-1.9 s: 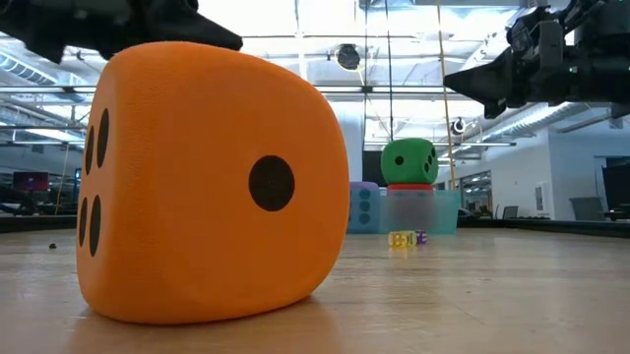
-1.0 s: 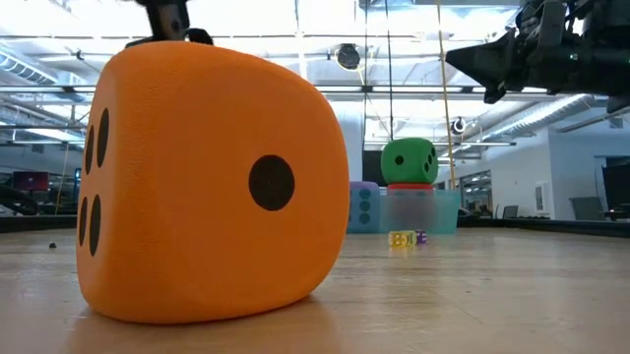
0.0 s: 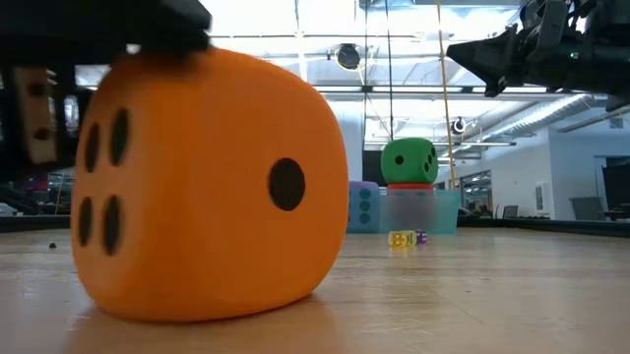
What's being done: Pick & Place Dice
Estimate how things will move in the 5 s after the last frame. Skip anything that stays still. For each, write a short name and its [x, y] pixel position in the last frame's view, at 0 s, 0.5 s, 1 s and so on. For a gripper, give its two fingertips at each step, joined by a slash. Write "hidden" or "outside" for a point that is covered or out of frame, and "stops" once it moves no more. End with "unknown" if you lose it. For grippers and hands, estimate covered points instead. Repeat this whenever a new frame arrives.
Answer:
large orange foam die: [209, 184] [289, 196] [322, 203] [311, 203] [312, 203] [312, 203] [312, 203] [312, 203] [312, 203] [313, 202] [317, 198]
robot's left gripper: [206, 12]/[206, 9] [320, 160]/[321, 159] [346, 191]/[348, 189] [307, 224]/[308, 224] [317, 109]/[317, 108] outside [343, 51]/[341, 24] [335, 75]/[332, 47] [333, 145]/[316, 134] [332, 159]/[315, 152] [328, 182]/[312, 181]
robot's right gripper: [450, 54]/[449, 54] [450, 54]/[449, 54] [448, 59]/[448, 60] [448, 61]/[448, 61] [448, 62]/[448, 62] [448, 62]/[448, 62] [447, 65]/[447, 65] stops

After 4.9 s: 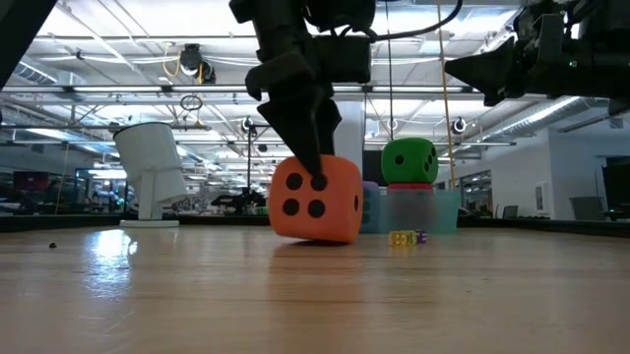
large orange foam die: [316, 199] [321, 194] [321, 202] [322, 202] [325, 201] [330, 195] [339, 157] [349, 119] [347, 119] [339, 144] [345, 138]
robot's left gripper: [327, 182]/[310, 180] [336, 165]/[315, 165] [331, 150]/[312, 136] [332, 169]/[314, 160] [337, 181]/[324, 175] [335, 222]/[321, 226] [341, 194]/[333, 197] [344, 110]/[357, 119] [338, 114]/[359, 108] [328, 141]/[352, 134] [336, 138]/[359, 128]

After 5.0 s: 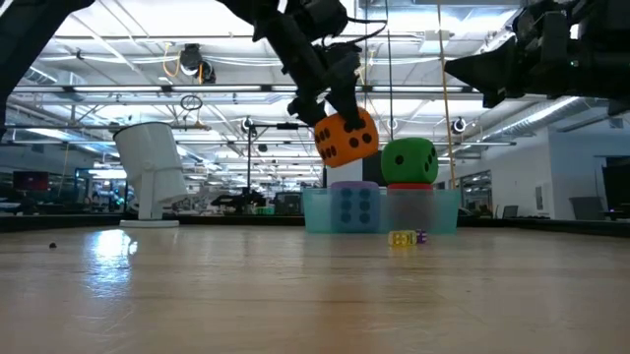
large orange foam die: [345, 138] [346, 145] [348, 148] [353, 147] [354, 151] [354, 153] [353, 153] [352, 153] [353, 149] [353, 137] [353, 125]
robot's left gripper: [336, 138]/[359, 128] [338, 143]/[357, 138] [341, 147]/[359, 143] [346, 143]/[363, 141] [351, 147]/[367, 147] [355, 142]/[370, 141] [354, 141]/[369, 140] [355, 139]/[370, 139] [355, 138]/[370, 139] [354, 140]/[369, 140] [352, 120]/[368, 116]
robot's right gripper: [447, 69]/[447, 70] [413, 86]/[413, 86] [367, 109]/[367, 109] [361, 113]/[361, 113] [354, 134]/[354, 134] [358, 145]/[358, 145] [359, 148]/[359, 148] [360, 149]/[360, 149] [361, 151]/[361, 151] [361, 151]/[361, 151] [360, 115]/[360, 115]

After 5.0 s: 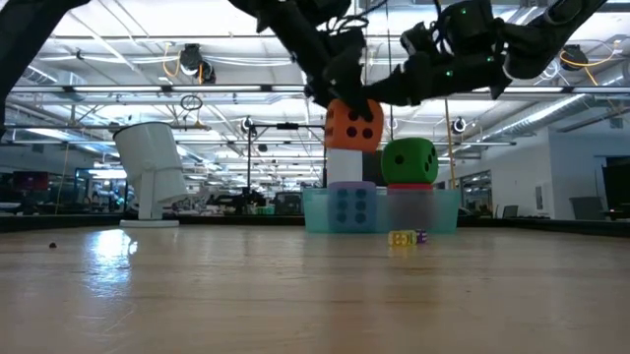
large orange foam die: [353, 125] [355, 135] [357, 141] [360, 142] [360, 146] [356, 147] [353, 147] [359, 146] [364, 145] [369, 144] [371, 149]
robot's left gripper: [352, 120]/[368, 116] [355, 132]/[373, 129] [351, 140]/[374, 128] [361, 136]/[380, 123] [361, 137]/[380, 123] [360, 137]/[379, 124] [356, 138]/[375, 128] [353, 142]/[368, 138] [360, 139]/[369, 140] [375, 128]/[384, 129] [378, 127]/[386, 130]
robot's right gripper: [360, 115]/[360, 115] [366, 112]/[366, 112] [374, 97]/[374, 97] [381, 118]/[381, 118] [381, 137]/[381, 137] [380, 144]/[380, 144] [375, 130]/[375, 130] [374, 111]/[374, 111] [376, 126]/[376, 126] [373, 119]/[373, 119] [367, 135]/[367, 135]

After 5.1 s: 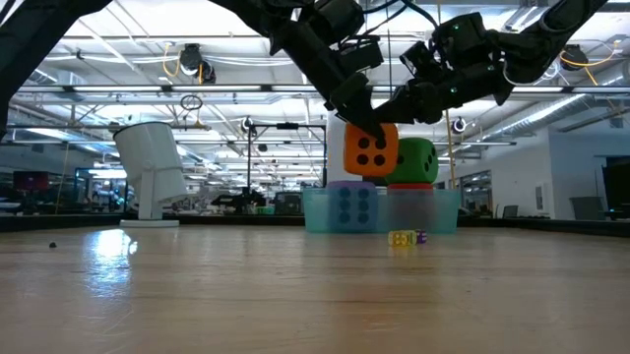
robot's left gripper: [378, 127]/[386, 130] [378, 125]/[387, 129] [378, 125]/[388, 128] [376, 124]/[387, 129] [375, 119]/[384, 131] [377, 126]/[390, 125] [372, 119]/[390, 104] [350, 93]/[364, 76] [304, 50]/[315, 25] [388, 129]/[398, 115] [374, 164]/[390, 157]
robot's right gripper: [367, 135]/[367, 135] [370, 141]/[370, 141] [371, 143]/[371, 143] [371, 143]/[371, 143] [370, 142]/[370, 142] [372, 145]/[372, 145] [373, 152]/[373, 152] [370, 144]/[370, 144] [365, 132]/[365, 132] stops

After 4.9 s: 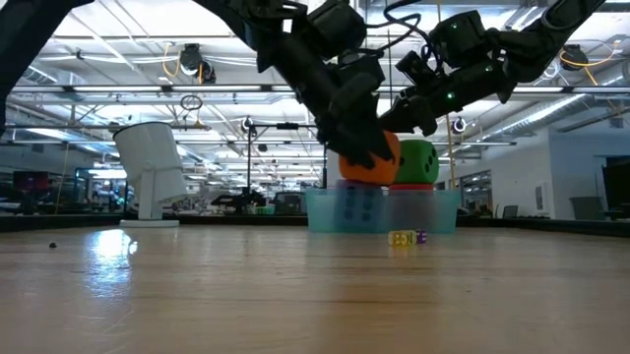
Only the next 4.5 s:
robot's left gripper: [374, 165]/[390, 157] [370, 162]/[387, 160] [361, 162]/[380, 165] [352, 162]/[375, 165] [350, 162]/[373, 165] [343, 168]/[367, 171] [317, 132]/[337, 135] [243, 85]/[250, 65] [217, 77]/[217, 59] [212, 81]/[212, 80]
robot's right gripper: [366, 134]/[366, 134] [364, 129]/[364, 129] [362, 126]/[362, 126] [362, 125]/[362, 125] [362, 123]/[362, 123] [372, 99]/[372, 99] [410, 74]/[410, 74] [441, 55]/[441, 55] [440, 89]/[440, 89] [448, 95]/[448, 95]

